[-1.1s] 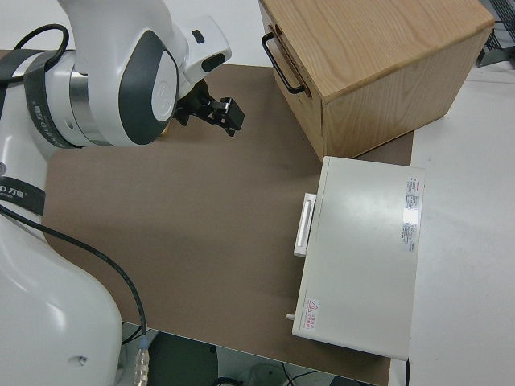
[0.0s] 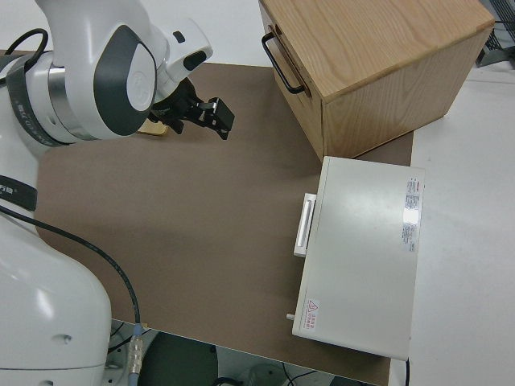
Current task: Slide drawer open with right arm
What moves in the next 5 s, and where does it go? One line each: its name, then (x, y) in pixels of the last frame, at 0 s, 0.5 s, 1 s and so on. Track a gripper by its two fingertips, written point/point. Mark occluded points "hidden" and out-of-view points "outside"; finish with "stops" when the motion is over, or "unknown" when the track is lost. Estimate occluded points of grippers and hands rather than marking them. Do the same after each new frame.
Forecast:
wooden drawer with black handle: (352, 39) (352, 39) (352, 39) (352, 39) (352, 39) (352, 39) (352, 39) (352, 39) (350, 40) (329, 49) (308, 59)
robot's right gripper: (225, 137)/(184, 132) (222, 134)/(190, 145) (229, 115)/(208, 139) (223, 97)/(215, 127) (229, 81)/(230, 113) (250, 60)/(253, 92) (270, 55)/(269, 85) (283, 57)/(281, 76) (286, 62)/(285, 69) (280, 66)/(280, 71) (248, 82)/(247, 87)

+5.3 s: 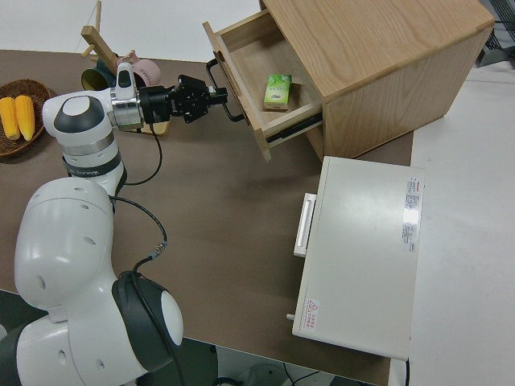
wooden drawer with black handle: (294, 65) (273, 76) (257, 84) (246, 89) (239, 92) stops
small green carton: (278, 92) (258, 102) (242, 110) (232, 115) (225, 118) stops
robot's right gripper: (228, 92)/(228, 97) (205, 105)/(205, 109) (189, 113)/(189, 118) (176, 121)/(176, 125) (171, 121)/(171, 128) (163, 109)/(163, 132) (140, 120)/(142, 142) (132, 131)/(120, 149) (148, 130)/(115, 132) (186, 141)/(145, 131) (221, 143)/(179, 127)

